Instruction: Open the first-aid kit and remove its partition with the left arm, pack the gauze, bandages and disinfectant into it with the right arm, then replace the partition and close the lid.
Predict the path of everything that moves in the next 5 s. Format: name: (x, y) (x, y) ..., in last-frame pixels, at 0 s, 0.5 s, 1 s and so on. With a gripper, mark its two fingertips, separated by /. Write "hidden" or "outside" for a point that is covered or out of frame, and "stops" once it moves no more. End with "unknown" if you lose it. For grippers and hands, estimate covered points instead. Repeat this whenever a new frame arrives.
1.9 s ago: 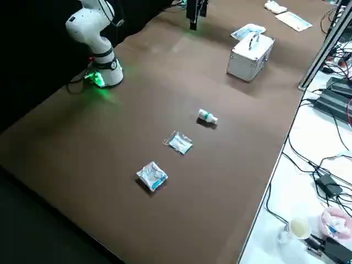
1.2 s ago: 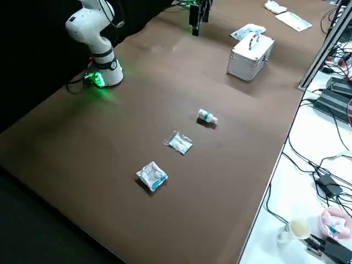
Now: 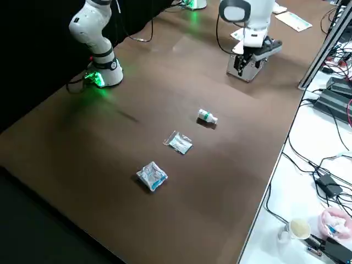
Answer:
left gripper: (240, 75)/(257, 67) (241, 76)/(257, 67) (241, 77)/(256, 66) (242, 78)/(256, 66) (241, 76)/(255, 64) (240, 74)/(254, 62) stops
right gripper: outside outside outside (247, 17)/(263, 22) (250, 24)/(263, 29) (252, 31)/(263, 35) (253, 36)/(261, 39) (253, 38)/(258, 40) stops

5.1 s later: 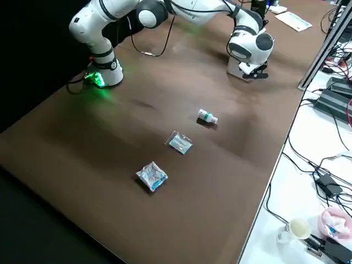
silver first-aid kit lid: hidden (252, 42) (252, 40) (250, 37) (248, 35) (247, 33) (246, 32) stops
right gripper: (255, 38)/(258, 39) (253, 35)/(257, 36) (250, 33)/(254, 34) (246, 30)/(249, 31) (243, 29)/(246, 30) (240, 28)/(243, 29) (237, 28)/(240, 29) (235, 28)/(238, 29) (233, 28)/(236, 29) stops

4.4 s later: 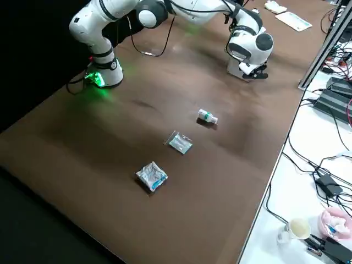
left gripper: (240, 72)/(253, 61) (240, 72)/(253, 61) (240, 72)/(253, 61) (240, 72)/(253, 61) (240, 72)/(253, 61) (240, 72)/(253, 61) (241, 73)/(254, 62) (240, 75)/(253, 64) (235, 80)/(248, 68) (228, 81)/(240, 68) (221, 82)/(233, 68)
right gripper: (232, 28)/(235, 29) (231, 27)/(235, 28) (230, 26)/(236, 28) (229, 25)/(236, 27) (229, 21)/(238, 23) (229, 17)/(240, 20) outside outside outside outside outside

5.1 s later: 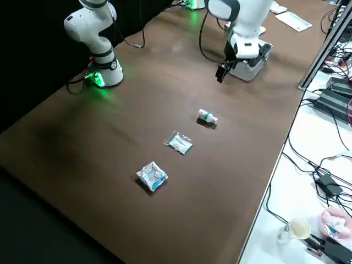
left gripper: (219, 82)/(231, 68) (212, 98)/(223, 86) (204, 114)/(214, 103) (201, 122)/(211, 111) (202, 122)/(211, 112) (202, 121)/(211, 112) (203, 121)/(210, 113) (203, 120)/(209, 113) (203, 119)/(209, 112) (204, 117)/(209, 110) (205, 115)/(210, 108)
right gripper: outside outside (267, 19)/(273, 15) (267, 22)/(273, 18) (264, 29)/(270, 25) (259, 37)/(266, 33) (255, 42)/(262, 38) (253, 45)/(260, 41) (251, 47)/(258, 43) (249, 49)/(256, 44) (248, 50)/(255, 45)

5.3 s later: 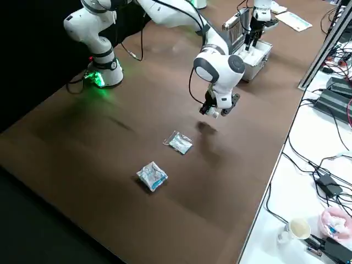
white partition tray: (251, 52) (251, 52) (251, 52) (251, 52) (252, 51) (252, 48) (253, 45) (257, 35) (264, 20) (286, 2) (295, 11)
white disinfectant bottle: (210, 111) (210, 111) (210, 111) (210, 111) (210, 111) (210, 111) (211, 111) (216, 104) (226, 92) (235, 78) (244, 61)
left gripper: (205, 114)/(211, 107) (205, 114)/(211, 107) (205, 114)/(211, 107) (205, 114)/(211, 107) (205, 114)/(211, 107) (205, 114)/(211, 107) (206, 114)/(212, 107) (211, 107)/(218, 100) (221, 95)/(227, 89) (230, 80)/(237, 74) (238, 64)/(246, 58)
right gripper: (247, 51)/(254, 46) (247, 50)/(252, 47) (247, 50)/(250, 47) (246, 50)/(249, 48) (247, 48)/(250, 47) (248, 44)/(251, 42) (250, 40)/(252, 38) (254, 30)/(257, 28) (260, 16)/(262, 14) outside (296, 7)/(298, 5)

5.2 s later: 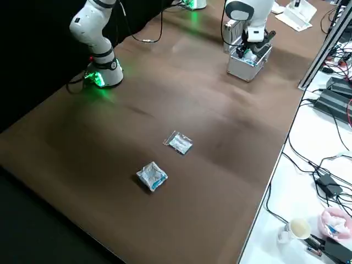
white partition tray: (298, 15) (295, 30) (292, 43) (289, 44) (287, 45) stops
left gripper: (241, 57)/(249, 51) (242, 58)/(251, 51) (243, 59)/(253, 52) (244, 60)/(255, 52) (244, 61)/(257, 53) (236, 78)/(249, 67) (218, 105)/(231, 93) (201, 122)/(213, 111) (184, 140)/(195, 129) (177, 147)/(186, 137) (177, 147)/(184, 139)
right gripper: (296, 7)/(298, 5) (292, 22)/(294, 21) (289, 36)/(291, 34) outside outside outside outside outside outside outside outside

